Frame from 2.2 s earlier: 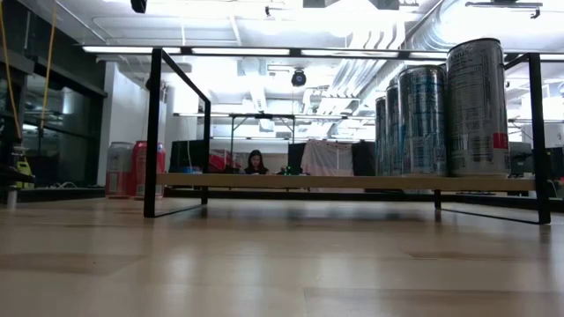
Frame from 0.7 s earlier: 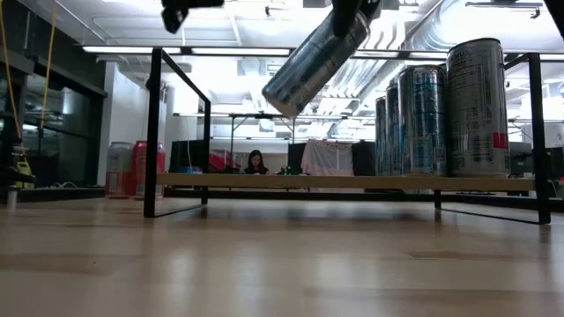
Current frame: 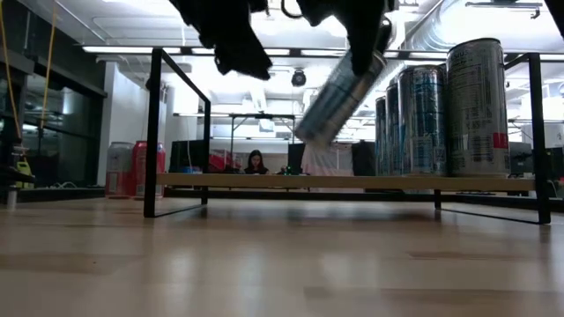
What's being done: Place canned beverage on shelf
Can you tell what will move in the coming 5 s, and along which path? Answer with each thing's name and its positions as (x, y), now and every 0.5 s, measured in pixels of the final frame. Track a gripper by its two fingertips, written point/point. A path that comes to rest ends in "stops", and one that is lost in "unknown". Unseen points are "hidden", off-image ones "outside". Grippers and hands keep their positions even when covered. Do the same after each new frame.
tall silver and blue can: (340, 97) (337, 109) (348, 112) (360, 115) (362, 118) (356, 119) (356, 119) (356, 119) (362, 117) (372, 113) (375, 111)
robot's left gripper: (268, 77)/(268, 68) (298, 117)/(300, 112) (309, 142)/(310, 140) (323, 144)/(323, 144) (309, 149)/(309, 149) (282, 130)/(282, 130) (245, 62)/(245, 62) outside outside outside outside
robot's right gripper: (360, 77)/(368, 84) (356, 90)/(365, 96) (358, 90)/(367, 96) (352, 88)/(363, 97) (356, 89)/(365, 96) (342, 78)/(352, 87) (317, 44)/(330, 58) (339, 92)/(340, 92) (340, 90)/(340, 90) (361, 85)/(361, 85) (339, 61)/(339, 61)

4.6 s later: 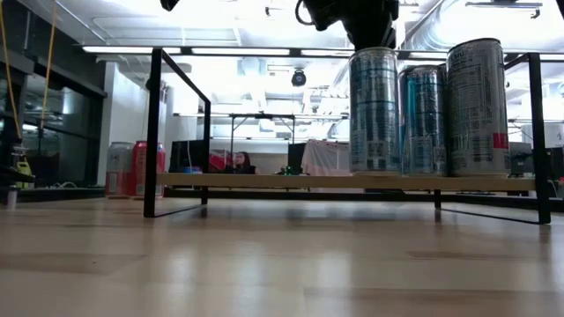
tall silver and blue can: (374, 112) (375, 111) (375, 111) (380, 111) (403, 112) (425, 111) (440, 110) (446, 109) stops
robot's right gripper: (364, 83)/(364, 83) (332, 53)/(332, 53) (323, 53)/(323, 53) (333, 67)/(333, 67) (363, 76)/(363, 76) (385, 78)/(385, 78) (398, 79)/(398, 79) (403, 80)/(403, 80) (338, 59)/(338, 59) (312, 13)/(312, 13) outside

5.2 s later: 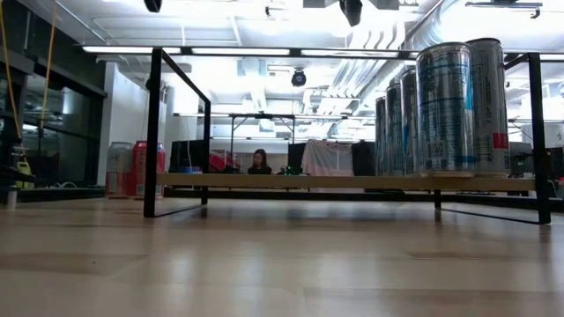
red soda can: (148, 169) (148, 169) (148, 169) (148, 169) (149, 169) (152, 169) (167, 153) (207, 71) (255, 81) (286, 108) (288, 129)
robot's left gripper: outside outside (183, 37)/(192, 27) (142, 123)/(164, 123) (145, 143)/(169, 143) (141, 157)/(165, 158) (150, 158)/(167, 159) (198, 70)/(210, 63) (252, 32)/(260, 17) (276, 114)/(281, 109) (281, 122)/(287, 116)

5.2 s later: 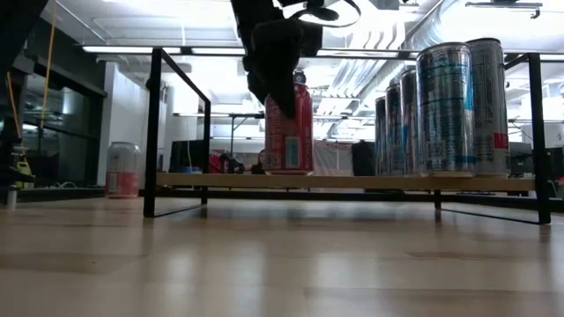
red soda can: (289, 129) (289, 129) (289, 129) (289, 129) (297, 129) (318, 130) (339, 132) (351, 132) (360, 133) stops
robot's left gripper: (281, 122)/(288, 116) (279, 109)/(289, 94) (248, 56)/(253, 35) (246, 70)/(245, 61) (259, 116)/(259, 116) (305, 96)/(305, 96) (325, 100)/(325, 100) (320, 109)/(320, 109) (342, 132)/(342, 132) (368, 119)/(368, 119) (371, 124)/(371, 124)

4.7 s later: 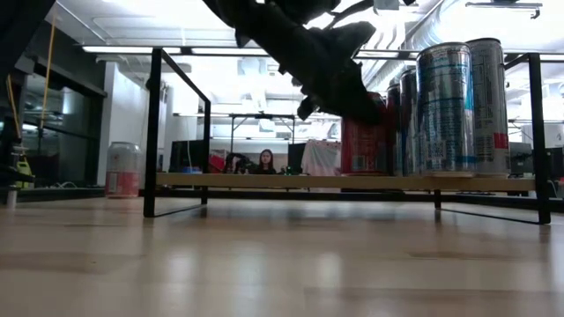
robot's left gripper: (376, 121)/(376, 121) (367, 126)/(367, 126) (357, 118)/(357, 118) (270, 26)/(270, 26) outside outside outside outside outside outside outside
robot's right gripper: outside outside outside outside outside outside outside outside (336, 12)/(336, 12) stops

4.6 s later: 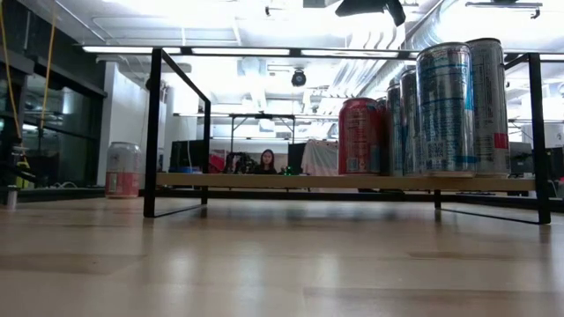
red soda can: hidden hidden hidden hidden (241, 9) (265, 6) (265, 0) (263, 0) (263, 0) (266, 0) (268, 0)
robot's left gripper: outside outside outside outside (232, 25)/(236, 7) (257, 6)/outside outside stops
robot's right gripper: (337, 15)/(337, 15) (337, 15)/(337, 15) (336, 14)/(336, 14) (336, 14)/(336, 14) (334, 8)/(334, 8) outside outside outside stops

